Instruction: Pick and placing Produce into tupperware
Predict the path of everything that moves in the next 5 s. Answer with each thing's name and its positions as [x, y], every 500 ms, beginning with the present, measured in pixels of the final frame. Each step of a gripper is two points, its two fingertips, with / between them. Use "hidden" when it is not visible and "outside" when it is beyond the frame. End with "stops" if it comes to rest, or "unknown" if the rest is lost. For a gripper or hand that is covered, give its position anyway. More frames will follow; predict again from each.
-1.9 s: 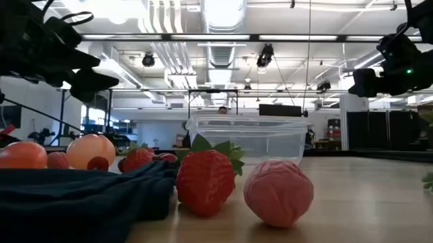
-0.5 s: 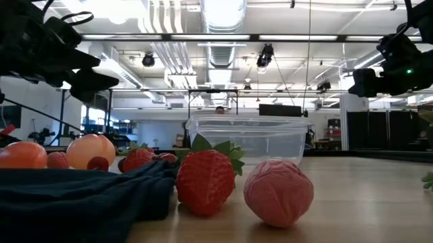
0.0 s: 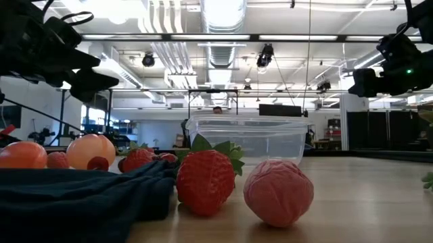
robot's right gripper: [350, 90]/[366, 88] [350, 90]/[365, 88] [350, 90]/[366, 88] [350, 90]/[366, 88] [349, 91]/[364, 89] [347, 90]/[362, 89] [341, 78]/[355, 82] [336, 67]/[343, 86] [335, 66]/[342, 85] [328, 33]/[325, 56] [325, 12]/[320, 37]

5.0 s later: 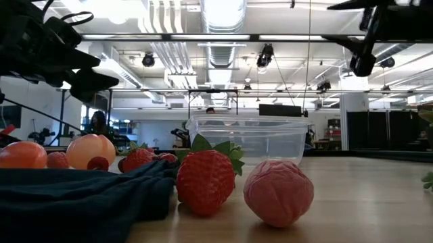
wrinkled pink round fruit: [278, 192] [278, 192] [278, 192] [278, 192] [278, 192] [278, 192] [278, 192] [279, 188] [294, 186] [267, 112] [254, 81]
robot's right gripper: [325, 12]/[320, 37] [319, 58]/[322, 74] [302, 68]/[303, 81] [294, 53]/[294, 69] [350, 81]/[324, 93] [336, 72]/[299, 100] [303, 186]/[274, 177] [276, 200]/[266, 185] [278, 198]/[274, 190] [236, 60]/[244, 69] [252, 103]/[259, 105]

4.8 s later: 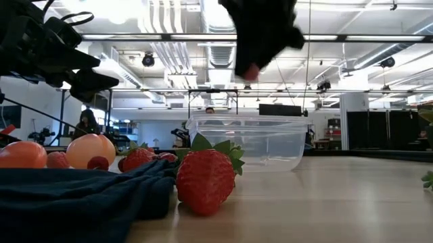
wrinkled pink round fruit: [251, 68] [258, 100] [264, 131] [269, 157] stops
large red strawberry: [206, 180] [206, 180] [206, 180] [208, 178] [219, 171] [230, 163] [234, 155] [229, 146] [239, 155] stops
robot's right gripper: [241, 76]/[247, 79] [254, 112]/[267, 114] [240, 47]/[238, 66] [239, 104]/[234, 117] [177, 179]/[193, 162] [209, 188]/[217, 175] [203, 60]/[211, 64] [231, 106]/[237, 101] [226, 82]/[227, 80] [222, 101]/[234, 100] [215, 138]/[236, 136]

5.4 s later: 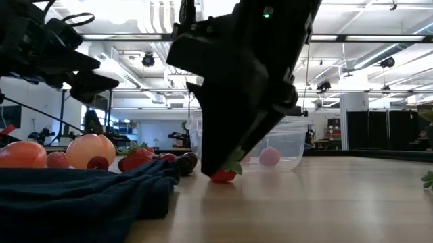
leafy red strawberry: [223, 165] [223, 154] [222, 144] [221, 87] [232, 155] [225, 156] stops
robot's left gripper: [116, 91]/[101, 76] [116, 91]/[101, 76] [116, 91]/[101, 76] [116, 91]/[100, 76] [116, 91]/[101, 76] [123, 58]/[113, 23] [132, 46]/[128, 15] [154, 36]/[156, 11] [156, 40]/[163, 18] [137, 58]/[140, 38] [126, 83]/[129, 74]
robot's right gripper: [209, 167]/[232, 159] [212, 177]/[229, 171] [205, 148]/[219, 146] [212, 87]/[227, 92] [193, 47]/[220, 60] outside/[213, 14] outside [249, 3]/[257, 25] outside outside outside

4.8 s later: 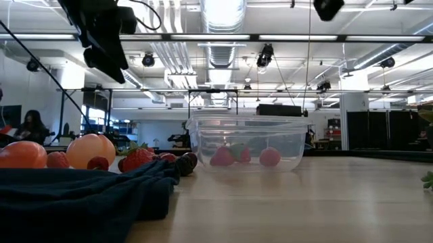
robot's left gripper: [125, 80]/[128, 69] [117, 100]/[122, 97] [123, 125]/[124, 127] [149, 118]/[145, 114] [120, 135]/[122, 133] [129, 138]/[132, 136] [139, 135]/[142, 132] [139, 137]/[141, 134] [137, 153]/[139, 154] [136, 155]/[138, 157] [145, 148]/[146, 149]
robot's right gripper: outside outside outside outside outside outside/[297, 3] outside/[310, 16] [319, 28]/[308, 50] [324, 41]/[314, 62] [321, 43]/[312, 64] [321, 43]/[312, 64]

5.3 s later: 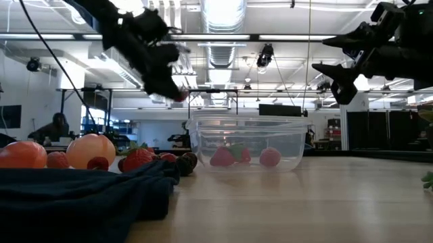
wrinkled pink round fruit: [269, 157] [269, 157] [269, 157] [269, 157] [269, 157] [269, 157] [269, 157] [269, 157] [271, 157] [278, 157] [287, 158]
leafy red strawberry: [225, 156] [220, 156] [215, 156] [214, 158] [214, 158] [214, 158] [214, 158] [214, 158] [217, 157] [221, 156] [223, 157]
small red berry: [179, 95] hidden hidden hidden hidden hidden hidden hidden [228, 152] stops
dark blackberry: [183, 165] [183, 165] [183, 165] [183, 165] [183, 165] [183, 165] [183, 165] [183, 165] [189, 112] hidden hidden
robot's left gripper: [182, 99]/[183, 96] [208, 102]/[206, 94] [215, 98]/[218, 79] [186, 61]/[187, 44] [178, 109]/[185, 100] [175, 150]/[180, 155] [179, 163]/[185, 168] [178, 169]/[183, 173] [188, 137]/[190, 135] [211, 76]/[215, 72] [223, 101]/[238, 88]
robot's right gripper: [321, 44]/[312, 65] [330, 44]/[319, 67] [344, 39]/[329, 64] [352, 32]/[336, 60] [356, 30]/[339, 58] [356, 31]/[339, 59] [356, 32]/[339, 60] [357, 32]/[340, 60] [357, 32]/[340, 60] [356, 34]/[340, 61] [368, 37]/[349, 66]

